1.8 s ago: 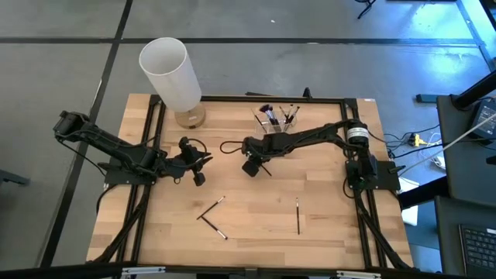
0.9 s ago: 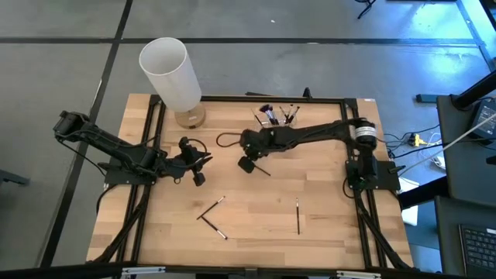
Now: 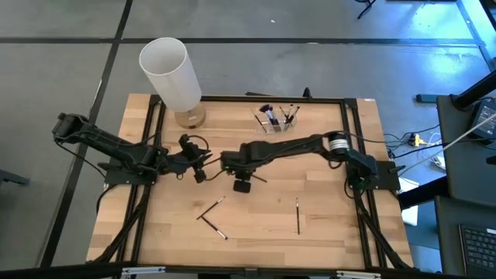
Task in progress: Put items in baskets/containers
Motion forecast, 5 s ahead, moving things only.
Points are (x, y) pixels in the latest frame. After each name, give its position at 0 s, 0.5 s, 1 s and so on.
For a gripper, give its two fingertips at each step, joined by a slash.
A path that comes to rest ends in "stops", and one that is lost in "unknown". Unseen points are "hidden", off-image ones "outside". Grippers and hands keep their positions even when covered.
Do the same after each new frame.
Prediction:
thin black makeup brush: (251, 174) (253, 174) (254, 173) (254, 168) (255, 145) (259, 119) stops
robot's left gripper: (211, 152)/(212, 154) (208, 153)/(209, 156) (207, 152)/(208, 155) (207, 152)/(208, 155) (205, 152)/(206, 155) (205, 152)/(206, 155) (205, 151)/(206, 154) (204, 150)/(206, 153) (204, 148)/(205, 151) (207, 138)/(209, 140) (211, 136)/(213, 138)
robot's right gripper: (240, 173)/(240, 169) (244, 169)/(245, 164) (247, 172)/(248, 171) (246, 171)/(246, 170) (249, 140)/(249, 138) (245, 105)/(246, 104) (255, 110)/(257, 108) (251, 130)/(254, 126) (286, 185)/(291, 181) (290, 203)/(296, 200) (295, 206)/(301, 202)

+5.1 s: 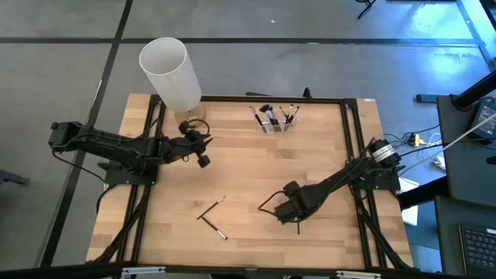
black makeup brush with silver tip: (298, 216) (298, 216) (303, 213) (275, 183) (271, 182) (270, 183) (272, 182) (274, 181) (276, 179) (274, 177) (257, 151)
robot's left gripper: (211, 136)/(213, 138) (212, 138)/(213, 141) (211, 144)/(212, 146) (209, 148)/(210, 150) stops
robot's right gripper: (294, 208)/(300, 205) (296, 209)/(300, 207) (292, 201)/(293, 200) (260, 142)/(260, 142) (259, 159)/(260, 158) (256, 183)/(258, 178) (255, 176)/(257, 171) (268, 175)/(270, 171) (270, 175)/(270, 174) (269, 173)/(269, 173) (254, 141)/(254, 141)

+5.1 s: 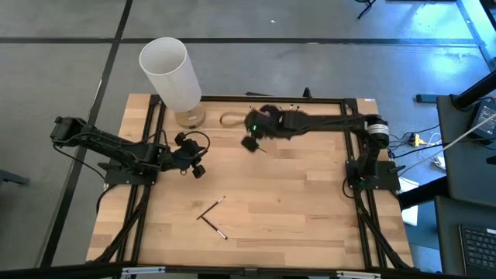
black makeup brush with silver tip: (253, 144) (252, 136) hidden hidden hidden hidden hidden (256, 174) stops
robot's right gripper: (252, 128)/(252, 127) (243, 126)/(244, 125) (250, 137)/(251, 135) (256, 144)/(259, 141) (253, 144)/(256, 141) (258, 160)/(258, 159) (267, 185)/(268, 184) (254, 175)/(257, 171) (244, 167)/(247, 163) (249, 174)/(250, 171) (249, 171)/(249, 171)

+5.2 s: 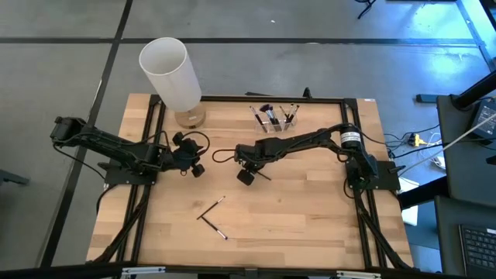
black makeup brush with silver tip: (257, 171) (255, 167) (258, 142) (261, 118) stops
thin black makeup brush: (211, 208) (211, 208) (211, 208) (211, 208) (211, 208) (211, 208) (211, 208) (211, 208) (209, 205) (208, 201) (218, 180)
robot's left gripper: (204, 148)/(205, 150) (204, 148)/(205, 150) (204, 148)/(205, 150) (203, 148)/(204, 150) (204, 151)/(205, 154) (214, 180)/(215, 182) (221, 192)/(223, 196) (217, 193)/(220, 197) (219, 198)/(220, 202) (220, 198)/(220, 198) (236, 169)/(236, 170)
robot's right gripper: (248, 171)/(248, 171) (243, 162)/(243, 161) (247, 108)/(247, 108) (254, 106)/(255, 106) (238, 160)/(238, 159) (246, 137)/(246, 137) (266, 97)/(266, 96) (274, 87)/(274, 86) (279, 94)/(280, 93) (290, 101)/(290, 100) (316, 97)/(316, 97)

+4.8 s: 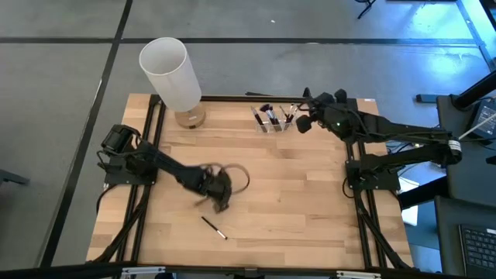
thin black makeup brush: (208, 198) (232, 154) (255, 111) (257, 115) stops
black makeup brush with long silver ferrule: (215, 228) (215, 228) (215, 228) (215, 228) (215, 228) (215, 228) (215, 228) (215, 228) (217, 224) (223, 213) (236, 176)
robot's left gripper: (223, 191)/(223, 192) (260, 120)/(261, 120) (263, 95)/(263, 96) (262, 98)/(263, 99) (259, 100)/(264, 103) (241, 162)/(242, 168) (223, 216)/(220, 222) (216, 226)/(214, 231) (212, 224)/(211, 227) (223, 209)/(223, 210) (235, 176)/(235, 177)
robot's right gripper: (305, 98)/(306, 97) (320, 97)/(321, 97) (324, 95)/(325, 95) (324, 95)/(325, 95) (324, 95)/(325, 95) (324, 96)/(325, 96) (315, 99)/(316, 98) (311, 99)/(312, 99) (311, 99)/(311, 99) (309, 100)/(310, 99) (294, 107)/(294, 107)

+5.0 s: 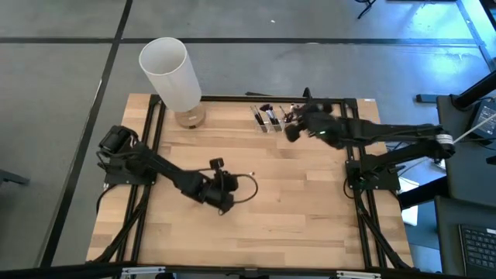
black makeup brush with long silver ferrule: (236, 176) (239, 160) (232, 156) (227, 150) (232, 142) (231, 144) (232, 147) (232, 151) (233, 151) (247, 136) hidden
robot's left gripper: (235, 176)/(235, 177) (237, 160)/(237, 162) (229, 151)/(229, 152) (224, 150)/(225, 151) (228, 143)/(229, 144) (231, 148)/(232, 149) (232, 150)/(232, 151) (233, 155)/(233, 156) (232, 156)/(232, 157) (228, 151)/(230, 156) (225, 150)/(228, 156)
robot's right gripper: (294, 107)/(294, 107) (282, 137)/(282, 136) (282, 159)/(282, 158) (267, 156)/(267, 156) (259, 151)/(261, 148) (250, 150)/(251, 144) (230, 151)/(231, 144) (230, 148)/(232, 141) (231, 146)/(231, 145) (235, 137)/(235, 136) (272, 105)/(273, 103)

